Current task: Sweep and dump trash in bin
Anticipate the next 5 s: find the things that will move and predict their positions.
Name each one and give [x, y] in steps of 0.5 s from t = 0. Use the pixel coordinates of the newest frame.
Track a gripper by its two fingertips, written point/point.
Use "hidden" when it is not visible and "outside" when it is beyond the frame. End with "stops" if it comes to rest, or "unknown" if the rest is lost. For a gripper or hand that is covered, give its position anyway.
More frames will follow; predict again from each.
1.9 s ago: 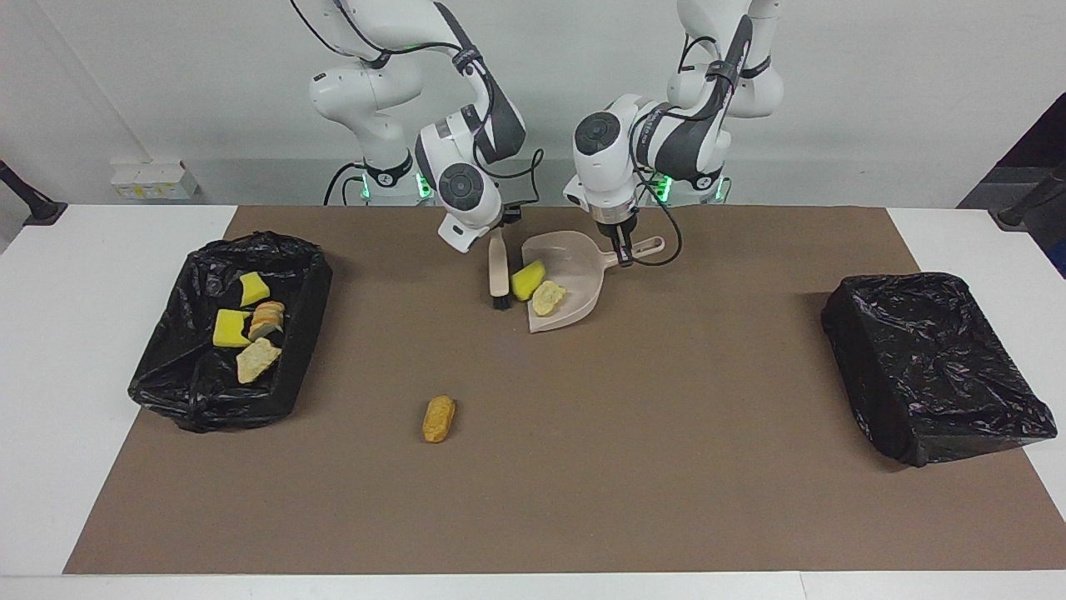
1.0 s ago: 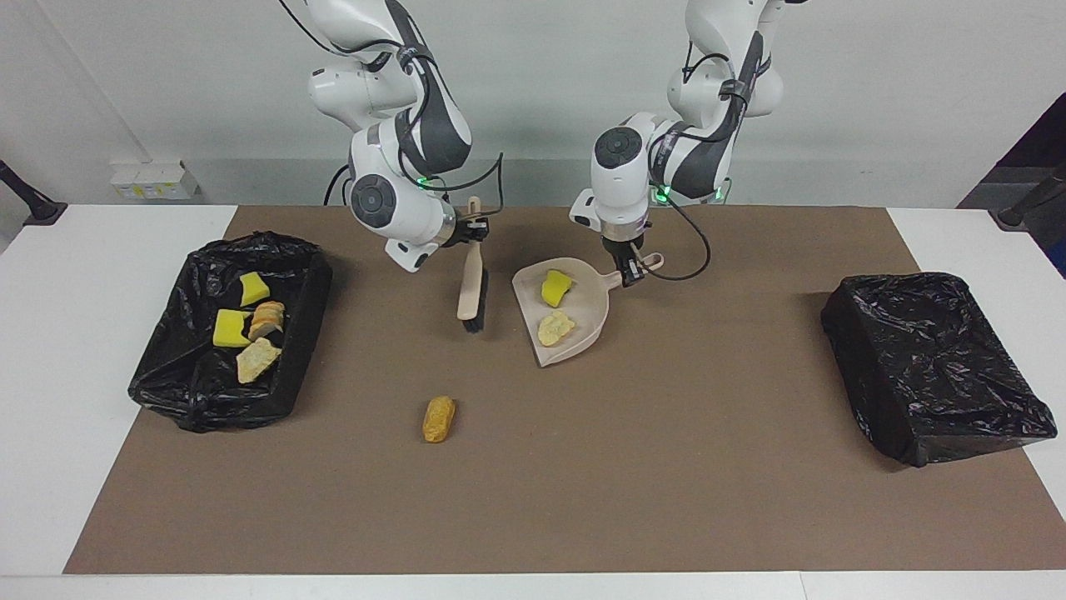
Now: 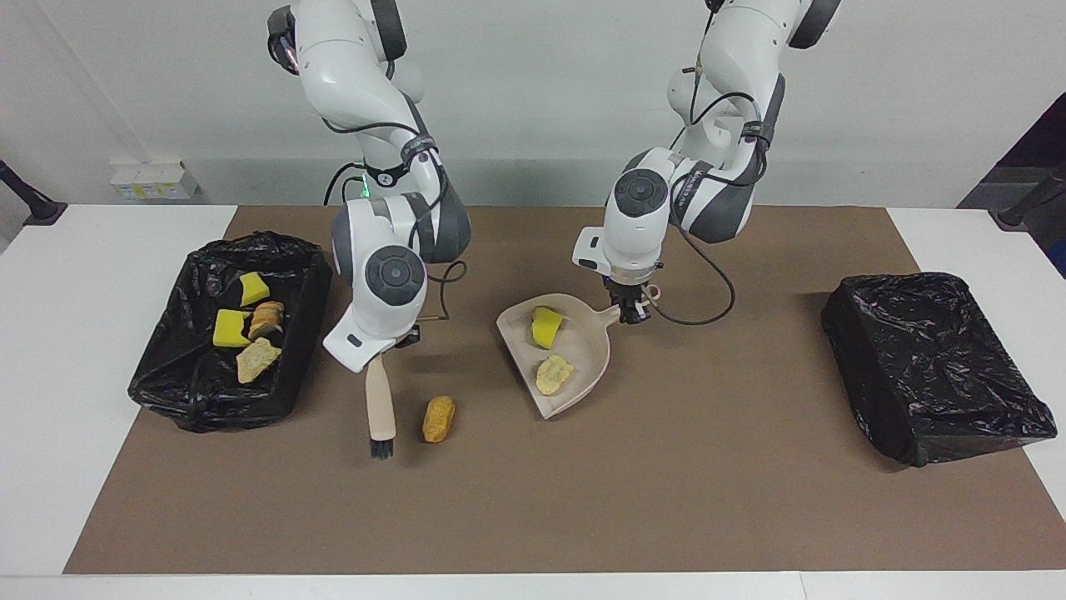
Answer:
beige hand brush: [380, 395] [427, 398] [493, 356] [513, 334] [469, 309] [422, 288] [401, 277] [439, 265] [524, 238] [543, 230] [545, 228]
beige dustpan: [558, 348] [571, 358] [571, 358] [580, 356] [614, 344] [693, 331] [782, 322] [790, 322] [803, 321] [878, 319] [986, 323]
yellow sponge piece: [546, 327] [556, 336] [556, 337] [582, 334] [621, 325] [698, 312] [784, 303] [792, 303] [803, 303] [873, 298] [978, 300]
pale pastry piece: [553, 375] [569, 385] [570, 385] [574, 382] [600, 367] [681, 352] [777, 343] [785, 343] [798, 345] [876, 340] [976, 340]
golden brown bread roll: [438, 418] [451, 410] [514, 364] [558, 343] [593, 327] [670, 312] [757, 302] [763, 302] [774, 301] [844, 298] [944, 300]
robot's left gripper: [616, 308]/[624, 320] [625, 312]/[633, 323] [625, 312]/[634, 324] [632, 314]/[641, 326] [668, 322]/[673, 336] [770, 299]/[777, 313] [854, 293]/[864, 306] [858, 292]/[869, 305] [867, 291]/[879, 304] [946, 281]/[960, 294] [1064, 278]/outside
robot's right gripper: [367, 349]/[381, 349] [409, 360]/[422, 358] [470, 318]/[481, 314] [513, 295]/[524, 292] [464, 276]/[476, 273] [414, 247]/[427, 247] [392, 241]/[403, 241] [435, 235]/[446, 234] [521, 209]/[532, 209] [536, 206]/[546, 206] [535, 204]/[545, 203]

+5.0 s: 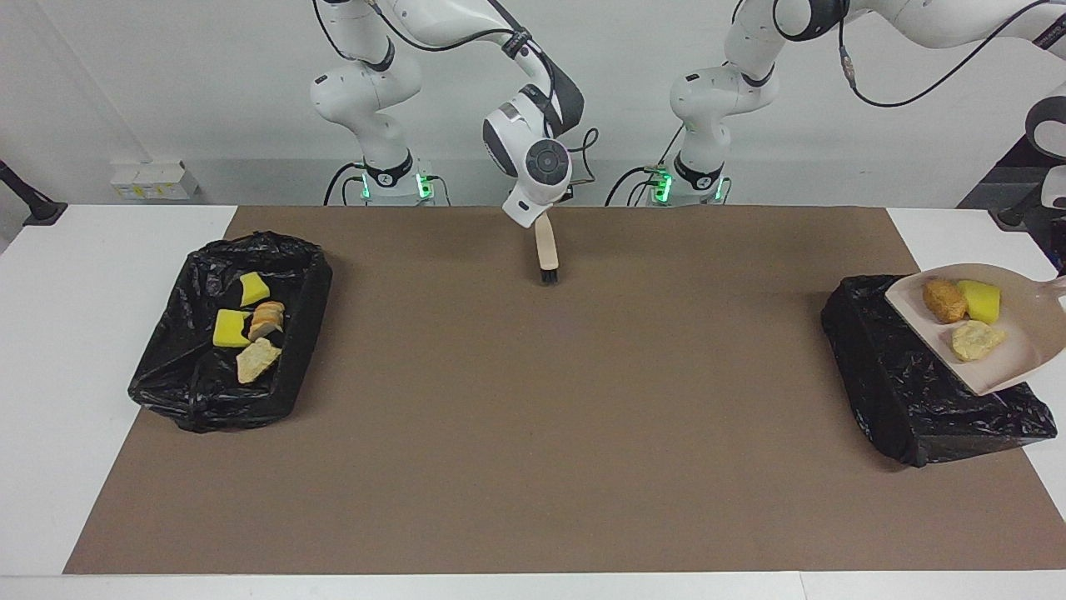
beige dustpan: [986, 323] [1006, 329] [1015, 317] [986, 300] [831, 343] [687, 372] [610, 379] [570, 373] [549, 364] stops
yellow sponge piece: [978, 300] [972, 310] [929, 315] [933, 322] hidden [933, 322] stops
pale pastry piece: [976, 340] [964, 350] [917, 352] [904, 355] hidden [904, 355] stops
golden brown bread roll: [944, 300] [931, 310] [895, 316] [889, 315] hidden [889, 315] stops
robot's left gripper: [1064, 278]/outside outside outside outside [901, 293]/[914, 307] [714, 302]/[730, 310] [605, 312]/[621, 314] [559, 309]/[574, 311] [539, 301]/[557, 302] [565, 304]/[610, 305] [692, 300]/[744, 299]
robot's right gripper: [535, 204]/[545, 203] [531, 205]/[562, 201] [483, 244]/[527, 240] [393, 280]/[443, 274] [288, 298]/[344, 294] [197, 264]/[260, 264] [211, 232]/[272, 235] [220, 231]/[280, 234] stops

